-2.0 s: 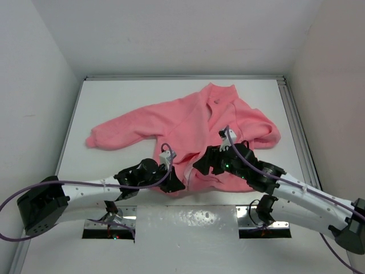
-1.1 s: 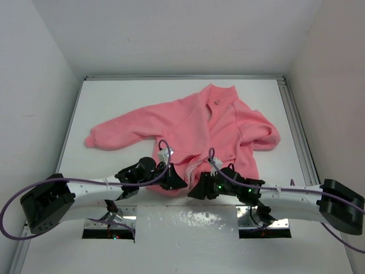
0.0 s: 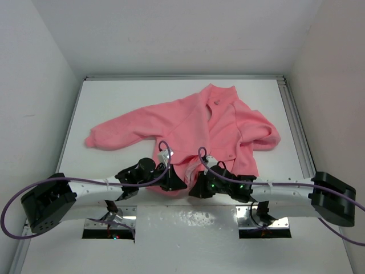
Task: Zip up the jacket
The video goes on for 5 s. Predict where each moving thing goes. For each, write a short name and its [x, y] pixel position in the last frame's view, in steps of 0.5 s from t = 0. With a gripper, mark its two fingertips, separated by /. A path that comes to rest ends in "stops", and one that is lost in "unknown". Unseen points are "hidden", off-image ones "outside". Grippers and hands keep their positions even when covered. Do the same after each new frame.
pink zip-up jacket: [196, 138] [196, 138] [196, 138] [195, 139] [195, 139] [195, 139] [192, 144] [192, 144] [192, 144] [195, 142] [202, 133]
robot's left gripper: [186, 185]/[186, 186] [186, 183]/[187, 183] [184, 182]/[185, 183] [181, 182]/[182, 182] [180, 183]/[181, 184] [182, 185]/[183, 186] [179, 198]/[180, 199] [174, 185]/[183, 191] [151, 165]/[162, 163] [159, 156]/[160, 155] [160, 132]/[165, 130]
robot's right gripper: [189, 193]/[189, 193] [193, 187]/[193, 187] [193, 184]/[194, 184] [190, 178]/[190, 178] [189, 173]/[190, 173] [190, 171]/[190, 171] [197, 142]/[197, 142] [198, 174]/[199, 174] [196, 184]/[196, 184] [193, 198]/[195, 197] [187, 183]/[187, 182]

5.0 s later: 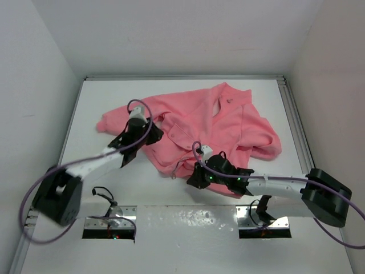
robot's left gripper: [159, 134]/[163, 132] [160, 181]/[167, 178] [167, 174]/[173, 171] [168, 171]/[173, 169] [171, 170]/[173, 169] [174, 167]/[175, 167] [174, 171]/[174, 171] [176, 171]/[176, 171] stops
robot's right gripper: [187, 182]/[187, 182] [190, 178]/[190, 178] [191, 179]/[191, 179] [192, 181]/[192, 181] [192, 181]/[192, 181] [186, 179]/[187, 179] [178, 169]/[180, 168] [181, 175]/[183, 173] [181, 176]/[184, 173] [179, 176]/[182, 172] [179, 175]/[181, 173]

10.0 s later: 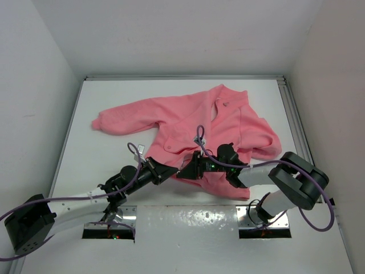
pink zip-up jacket: [201, 134] [201, 134] [201, 134] [199, 135] [170, 151] stops
robot's left gripper: [177, 170]/[178, 169] [176, 170]/[177, 170] [173, 173]/[174, 172] [164, 159]/[165, 159] [128, 139]/[129, 138] [141, 168]/[146, 165] [141, 142]/[152, 139] [160, 141]/[173, 142] [155, 142]/[167, 143] [156, 136]/[164, 137] [157, 137]/[162, 138]
robot's right gripper: [177, 175]/[177, 174] [178, 173]/[178, 173] [190, 162]/[191, 162] [207, 129]/[207, 129] [249, 91]/[249, 91] [200, 156]/[210, 154] [214, 163]/[215, 163] [212, 164]/[221, 163] [212, 166]/[220, 164] [213, 166]/[214, 166] [212, 166]/[213, 166]

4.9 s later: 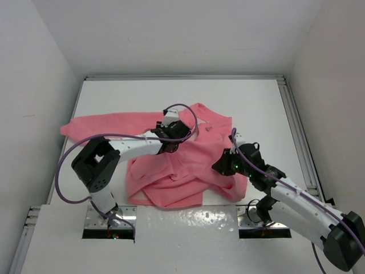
pink zip-up jacket: [168, 153] [168, 153] [169, 153] [172, 153] [174, 154] stops
robot's left gripper: [157, 136]/[163, 137] [158, 141]/[159, 141] [163, 145]/[164, 145] [171, 146]/[172, 146] [180, 149]/[180, 149] [181, 149]/[182, 149] [182, 149]/[183, 150] [180, 149]/[182, 150] [174, 149]/[184, 153] [179, 160]/[185, 162] [185, 167]/[193, 170]
robot's right gripper: [212, 166]/[213, 166] [209, 163]/[210, 163] [190, 147]/[193, 145] [185, 145]/[186, 145] [187, 151]/[188, 150] [182, 156]/[185, 152] [180, 154]/[182, 151] [183, 151]/[183, 151] [187, 154]/[187, 154] [191, 153]/[191, 153] [192, 151]/[192, 151]

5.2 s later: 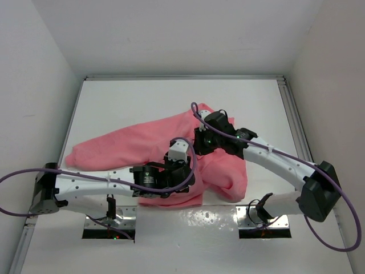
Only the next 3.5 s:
pink zip-up jacket: [175, 157] [175, 157] [175, 156] [174, 157] [174, 159] [177, 158] [191, 155] [197, 154]
robot's left gripper: [180, 166]/[188, 168] [184, 168]/[202, 172] [184, 156]/[192, 157] [161, 153]/[163, 153] [132, 143]/[134, 143] [127, 147]/[129, 147] [144, 130]/[163, 127] [136, 109]/[157, 104]
robot's right gripper: [192, 150]/[192, 150] [191, 146]/[191, 146] [192, 149]/[192, 149] [196, 147]/[196, 147] [214, 120]/[215, 120] [229, 116]/[229, 116] [250, 104]/[256, 108] [236, 106]/[252, 113]

